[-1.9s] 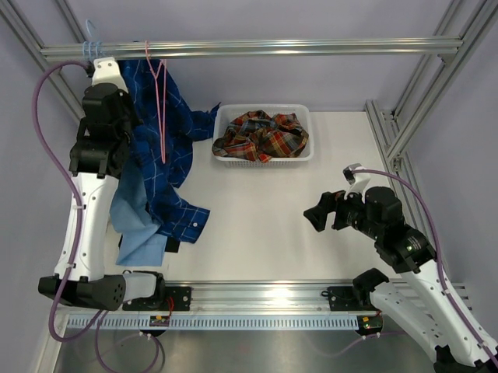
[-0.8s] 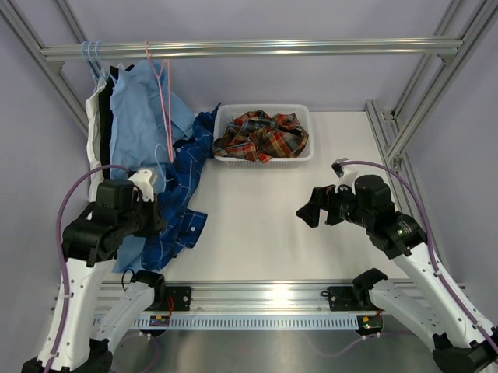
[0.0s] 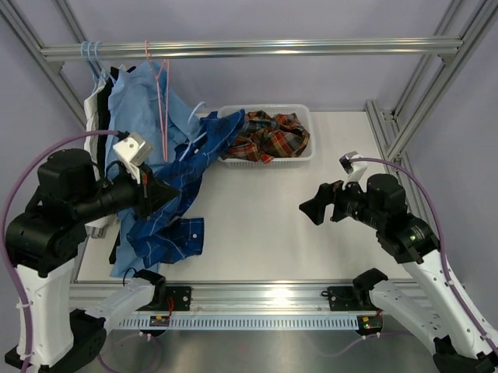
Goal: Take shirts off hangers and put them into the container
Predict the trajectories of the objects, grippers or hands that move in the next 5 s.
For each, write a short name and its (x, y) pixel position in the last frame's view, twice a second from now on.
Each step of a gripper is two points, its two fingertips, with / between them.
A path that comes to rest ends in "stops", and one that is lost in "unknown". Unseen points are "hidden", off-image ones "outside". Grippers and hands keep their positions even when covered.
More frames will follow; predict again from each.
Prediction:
blue plaid shirt: (177, 190) (215, 183) (251, 198) (275, 230) (280, 232) (281, 234) (280, 238) (280, 239) (280, 236) (279, 233) (280, 230)
light blue hanger: (191, 149) (213, 131) (249, 141) (295, 173) (312, 177) (317, 184) (317, 191) (317, 193) (321, 192) (325, 192) (328, 191)
robot's left gripper: (179, 190)/(179, 190) (182, 147)/(182, 148) (231, 157)/(231, 157) (275, 188)/(276, 189) (287, 188)/(287, 188) (289, 193)/(289, 194) (289, 174)/(302, 193) (301, 173)/(313, 189) (305, 181)/(306, 181) (272, 179)/(272, 179) (248, 184)/(248, 184)
robot's right gripper: (301, 205)/(323, 196) (319, 192)/(344, 180) (331, 188)/(359, 175) (308, 178)/(333, 166) (294, 161)/(317, 151) (311, 154)/(311, 154) (314, 162)/(314, 162) (315, 164)/(315, 164) (317, 163)/(318, 163) (326, 164)/(326, 164) (325, 162)/(325, 162)

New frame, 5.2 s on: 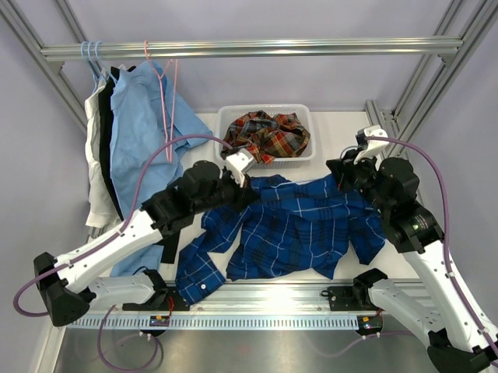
light blue hanger: (331, 190) (324, 193) (324, 194) (324, 194) (330, 194) (325, 193) (316, 192) (308, 190) (303, 186) (298, 182) (277, 172)
robot's left gripper: (259, 194)/(260, 195) (247, 163)/(271, 178) (252, 176)/(274, 188) (262, 189)/(266, 191) (248, 176)/(248, 176) (250, 185)/(251, 185) (220, 183)/(241, 198) (229, 171)/(244, 194) (247, 194)/(254, 211) (249, 200)/(249, 200) (234, 193)/(234, 193)
robot's right gripper: (330, 161)/(330, 161) (324, 167)/(324, 167) (323, 166)/(323, 166) (324, 166)/(324, 166) (330, 166)/(330, 166) (331, 165)/(331, 165) (321, 162)/(321, 162) (311, 164)/(311, 164) (306, 161)/(306, 161) (298, 169)/(312, 160) (303, 186)/(327, 181)

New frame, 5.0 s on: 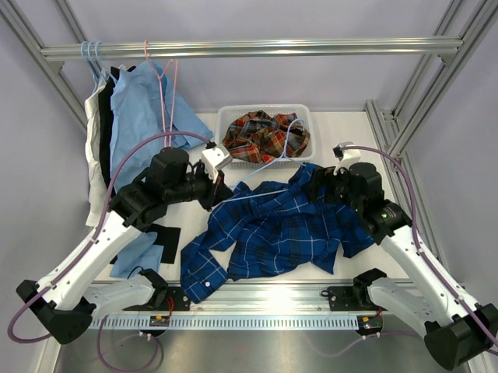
blue plaid shirt: (279, 228) (277, 228) (277, 231) (277, 231) (277, 231) (277, 231) (277, 231) (278, 231) (278, 230) (277, 211) (267, 197)
light blue hanger: (275, 171) (240, 154) (192, 129) (166, 101) (164, 99) (170, 106) (169, 104) stops
pink hanger: (167, 101) (160, 101) (166, 101) (158, 101) (159, 100) (165, 101) (162, 101) (158, 101) (164, 101) (155, 101) (160, 101)
robot's left gripper: (233, 193)/(233, 193) (201, 189)/(201, 189) (172, 168)/(173, 168) (161, 141)/(161, 141) (166, 141)/(166, 141) (169, 147)/(169, 147) (153, 157)/(185, 152) (188, 169)/(215, 181) (203, 199)/(227, 208) (196, 191)/(222, 198) (195, 190)/(221, 196)
robot's right gripper: (303, 186)/(328, 182) (314, 191)/(339, 195) (319, 176)/(345, 180) (318, 178)/(345, 180) (318, 181)/(344, 182) (315, 183)/(341, 184) (315, 189)/(342, 193) (318, 200)/(344, 208) (317, 203)/(318, 204) (302, 151)/(302, 151) (276, 128)/(276, 128)

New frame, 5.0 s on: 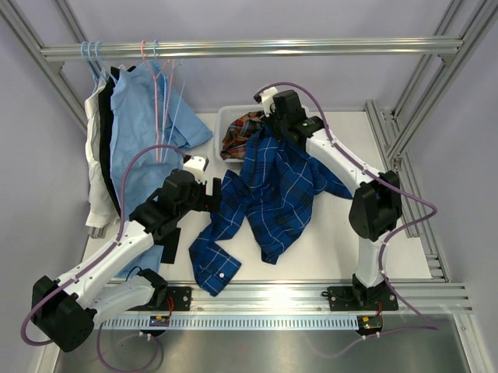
blue plaid shirt: (266, 196) (266, 183) (265, 183) (265, 182) (266, 181) (267, 177) (268, 170) (268, 169) (268, 174) stops
white plastic basket: (265, 135) (262, 132) (262, 131) (262, 131) (262, 131) (262, 131) (262, 130) (261, 129) (261, 128) stops
red plaid shirt: (264, 137) (261, 134) (261, 133) (261, 132) (261, 132) (261, 132) (261, 132) (260, 132) (260, 130) stops
robot's right gripper: (276, 129)/(276, 129) (267, 115)/(267, 115) (262, 141)/(274, 131) (272, 156)/(297, 146) (280, 204)/(304, 201) (286, 207)/(286, 207) (275, 135)/(275, 135) (263, 125)/(263, 125) (259, 149)/(259, 149) (271, 179)/(271, 179) (267, 148)/(267, 148)

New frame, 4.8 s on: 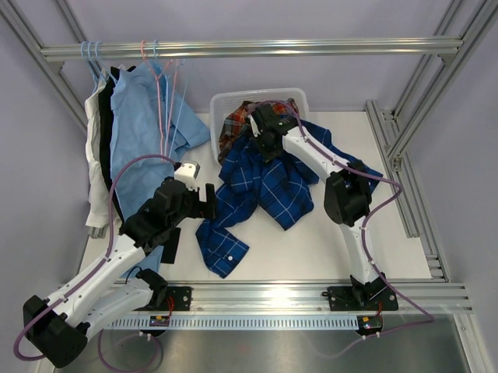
blue plaid shirt: (268, 182) (263, 161) (265, 152) (263, 154) (263, 154) (263, 154) (263, 154) (261, 154) (251, 152) (251, 156) (251, 159)
robot's left gripper: (191, 196)/(217, 201) (189, 198)/(216, 202) (188, 202)/(215, 205) (194, 206)/(220, 207) (202, 198)/(227, 199) (199, 195)/(225, 198) (195, 198)/(220, 202) (194, 198)/(220, 202) (193, 198)/(219, 202) (189, 199)/(216, 202) (187, 203)/(214, 206)
robot's right gripper: (268, 160)/(268, 160) (263, 127)/(263, 127) (253, 115)/(256, 113) (253, 125)/(274, 115) (278, 147)/(303, 142) (333, 164)/(355, 175) (346, 165)/(360, 176) (337, 162)/(337, 162) (268, 102)/(268, 102) (256, 116)/(256, 116) (267, 126)/(274, 130)

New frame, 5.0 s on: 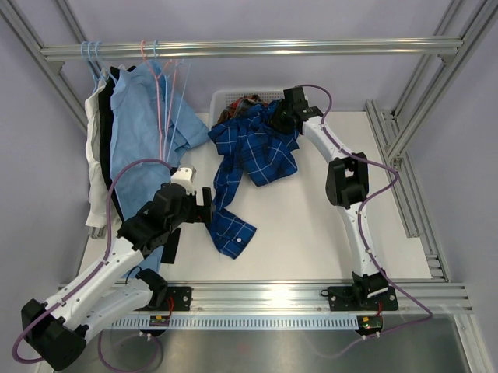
blue plaid shirt: (251, 159) (254, 160) (255, 158) (256, 156) (265, 142) (267, 131) (268, 128) (266, 130) (265, 131) (261, 131) (255, 115)
robot's left gripper: (187, 203)/(214, 206) (191, 202)/(217, 204) (207, 204)/(232, 204) (224, 204)/(227, 204) (238, 146)/(238, 146) (251, 98)/(252, 97) (246, 112)/(250, 111) (234, 105)/(256, 99) (228, 132)/(254, 131) (206, 193)/(231, 198) (196, 204)/(221, 211)
robot's right gripper: (267, 126)/(274, 130) (267, 119)/(287, 126) (283, 156)/(306, 160) (291, 185)/(312, 186) (292, 189)/(313, 188) (294, 192)/(315, 190) (295, 194)/(317, 192) (296, 196)/(318, 194) (287, 172)/(309, 171) (265, 150)/(284, 149) (266, 128)/(266, 128)

